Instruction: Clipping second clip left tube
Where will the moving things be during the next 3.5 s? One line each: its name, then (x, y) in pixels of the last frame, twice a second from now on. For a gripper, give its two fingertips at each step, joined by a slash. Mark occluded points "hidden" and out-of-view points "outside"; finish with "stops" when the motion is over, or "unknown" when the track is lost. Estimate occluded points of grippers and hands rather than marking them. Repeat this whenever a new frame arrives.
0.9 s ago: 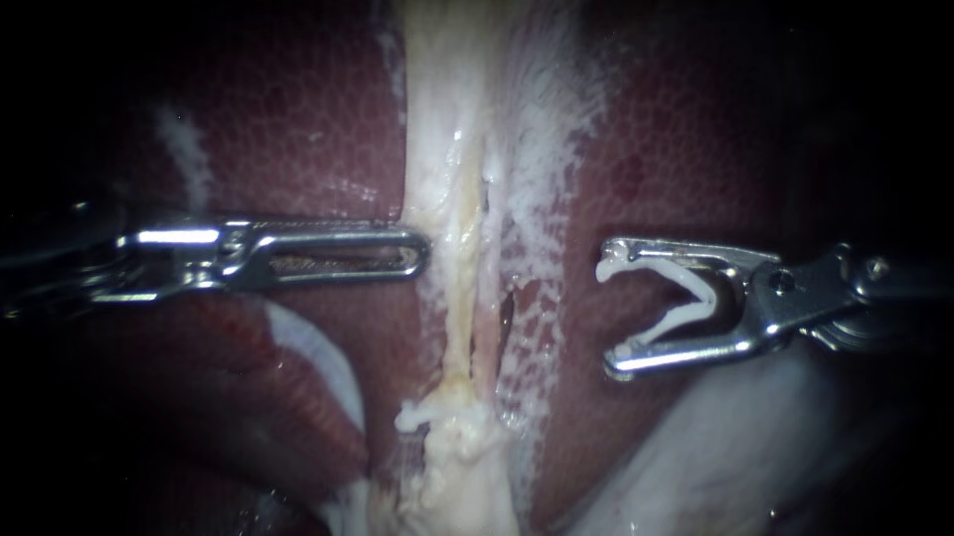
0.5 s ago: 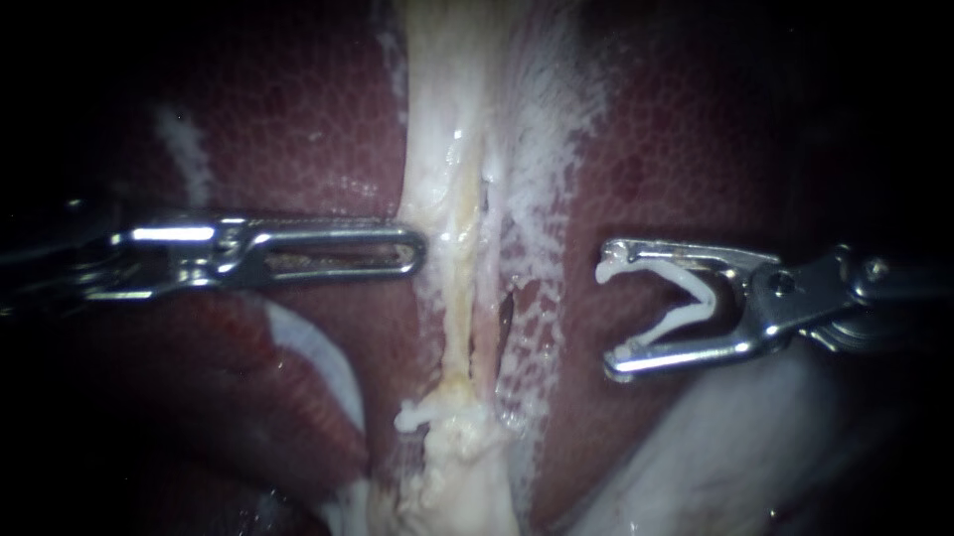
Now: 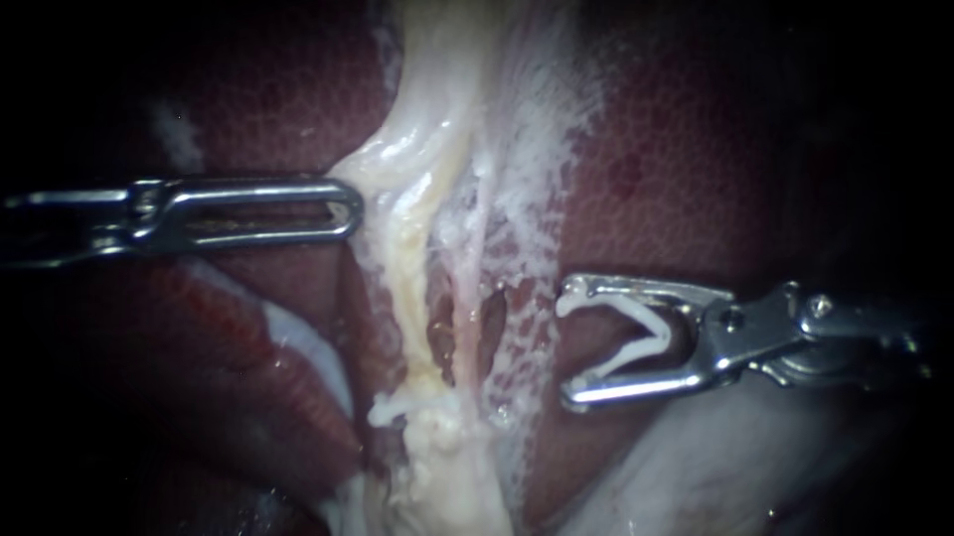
white surgical clip: (616, 338) (541, 374) (502, 376) (461, 386) (420, 401) (397, 404) stops
left gripper: (361, 205)/(355, 214) (347, 217)/(341, 225) (347, 224)/(341, 230) (349, 230)/(343, 236) (351, 233)/(345, 239) stops
right gripper: (565, 284)/(566, 399) (495, 331)/(487, 423) (458, 335)/(451, 427) (422, 346)/(410, 435) (391, 359)/(368, 446) (361, 375)/(346, 437) (345, 394)/(343, 417) (349, 392)/(349, 414)

